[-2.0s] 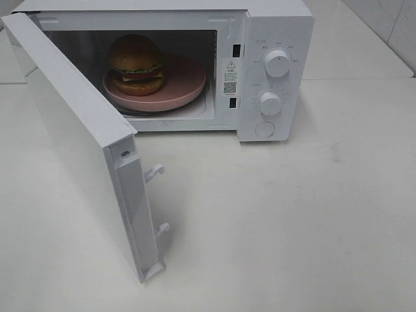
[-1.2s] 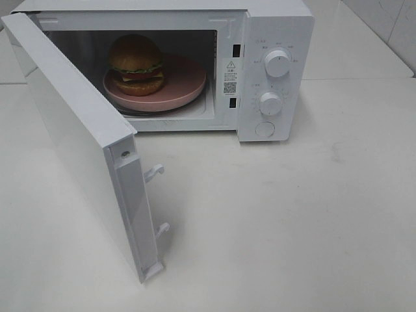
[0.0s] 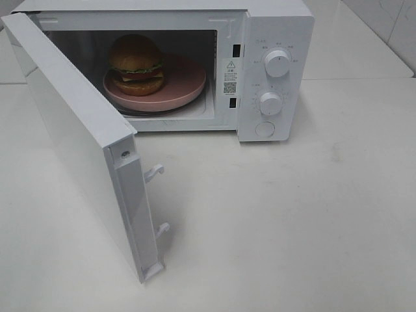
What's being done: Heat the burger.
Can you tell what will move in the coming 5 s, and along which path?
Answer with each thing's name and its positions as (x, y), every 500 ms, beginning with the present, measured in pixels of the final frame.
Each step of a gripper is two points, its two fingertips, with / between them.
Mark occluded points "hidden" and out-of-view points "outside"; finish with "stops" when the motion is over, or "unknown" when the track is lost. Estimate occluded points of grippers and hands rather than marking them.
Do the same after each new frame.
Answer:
white microwave door: (82, 138) (82, 138) (82, 138) (82, 138) (82, 138) (82, 138) (88, 136) (105, 118) (126, 97) (135, 86) (137, 81)
left gripper: outside outside outside outside outside outside (46, 99)/(49, 103) (84, 91)/(89, 94) (133, 80)/(138, 82) (166, 69)/(171, 71) (185, 58)/(190, 60)

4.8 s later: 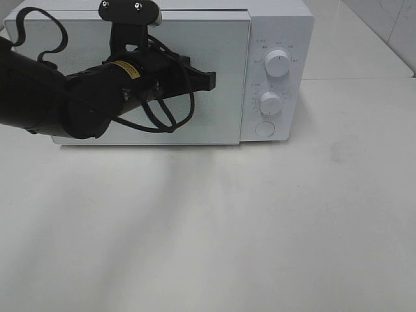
left gripper: (183, 61)/(188, 63) (187, 55)/(192, 57) (196, 76)/(201, 79) (175, 141)/(182, 144) (106, 152)/(114, 157) (53, 131)/(62, 136) outside outside outside outside outside

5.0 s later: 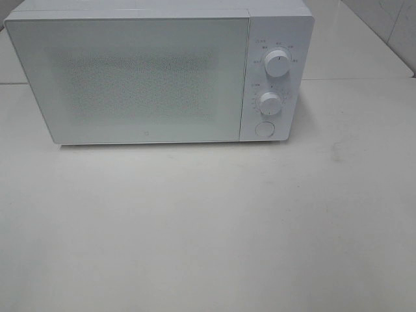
right gripper: outside outside outside (377, 71)/(385, 64) (369, 101)/(393, 96) (365, 106)/(415, 114) (336, 120)/(398, 121) (309, 119)/(369, 119) (282, 117)/(340, 117) (255, 116)/(311, 116) (255, 107)/(306, 108)

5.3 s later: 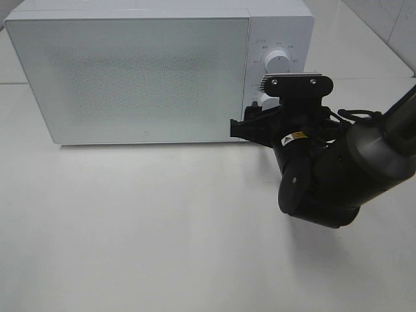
right gripper: (254, 107)/(304, 108) (248, 104)/(297, 105) (243, 103)/(291, 103) (253, 103)/(285, 103) (258, 103)/(282, 103) (260, 99)/(280, 108) (264, 94)/(276, 112) (267, 93)/(272, 114) (269, 92)/(270, 114) stops

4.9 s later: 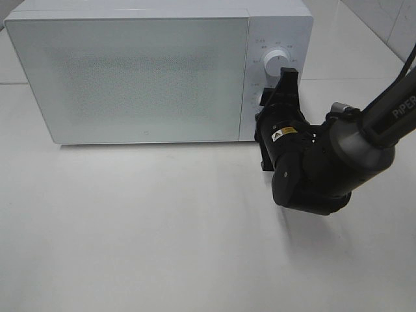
right gripper: (270, 92)/(268, 114) (270, 97)/(270, 128) (270, 105)/(274, 144) (249, 116)/(267, 118) (235, 124)/(248, 115) (254, 132)/(263, 126) (310, 119)/(322, 112) (351, 102)/(365, 95) outside outside outside

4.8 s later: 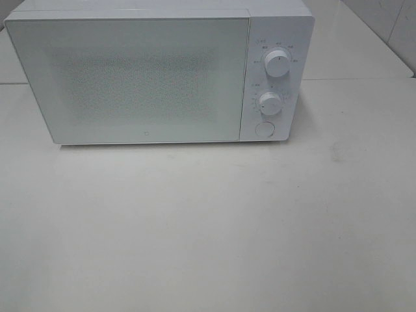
right gripper: outside outside outside outside (412, 106)/(415, 97) (379, 109)/(383, 101) (364, 123)/(369, 117) (338, 138)/(343, 134) (286, 149)/(292, 147) (268, 145)/(273, 146) (275, 150)/(278, 151)

